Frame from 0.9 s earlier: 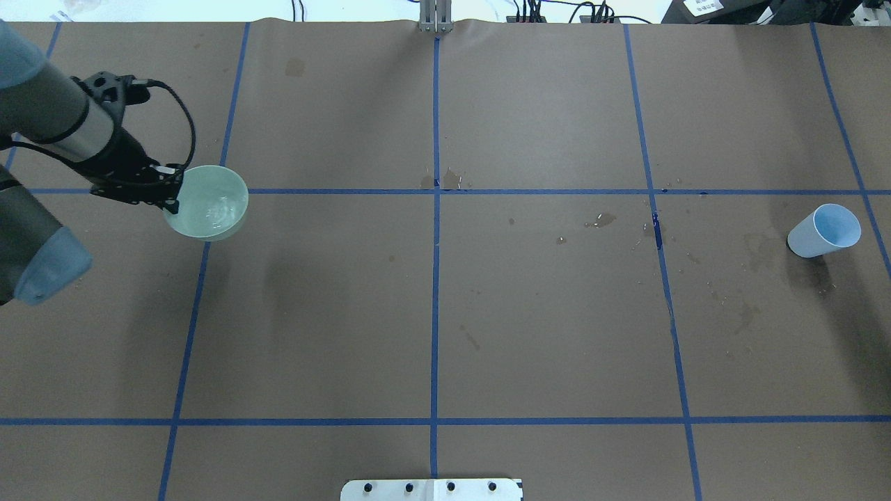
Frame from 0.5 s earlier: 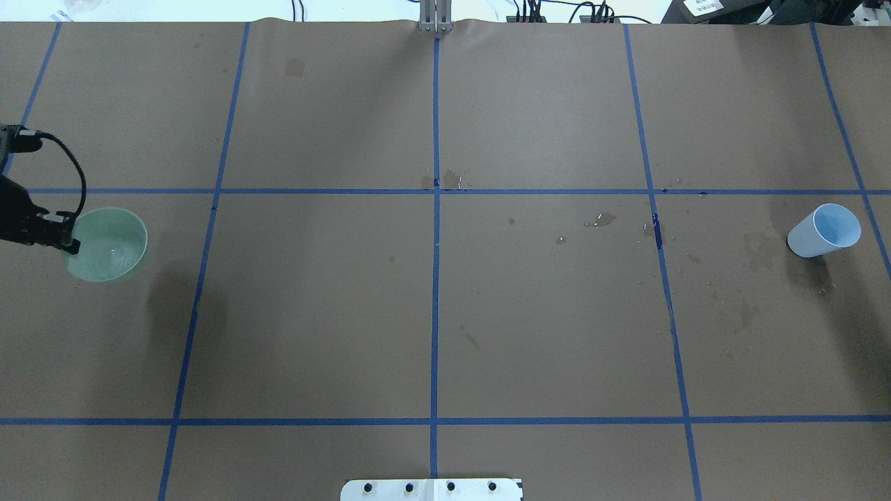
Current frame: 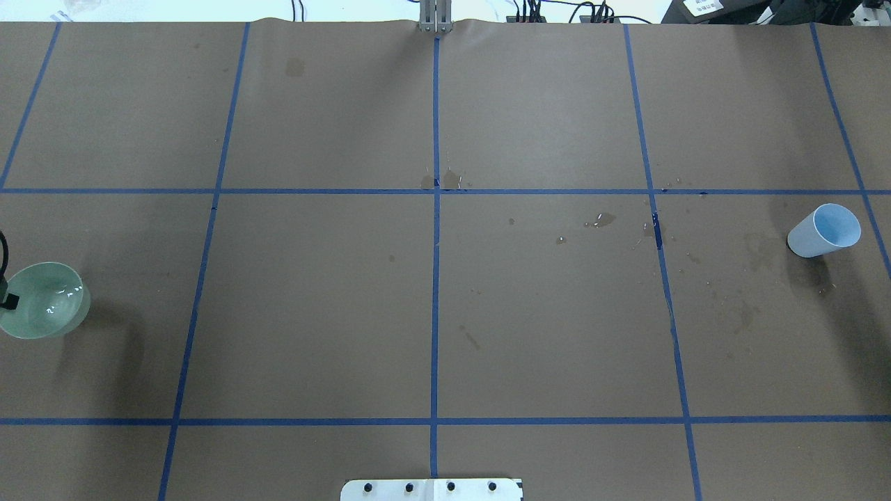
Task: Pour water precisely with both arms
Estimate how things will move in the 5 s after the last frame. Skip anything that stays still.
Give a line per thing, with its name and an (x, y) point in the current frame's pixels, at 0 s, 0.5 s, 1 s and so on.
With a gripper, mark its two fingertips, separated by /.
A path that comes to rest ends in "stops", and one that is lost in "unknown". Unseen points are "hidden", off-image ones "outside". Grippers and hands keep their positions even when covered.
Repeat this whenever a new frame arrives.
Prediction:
pale green bowl: (45, 301) (33, 317) (25, 327) stops
robot's left gripper: (11, 303)/(12, 303) outside outside outside outside/(2, 263) outside outside outside outside stops

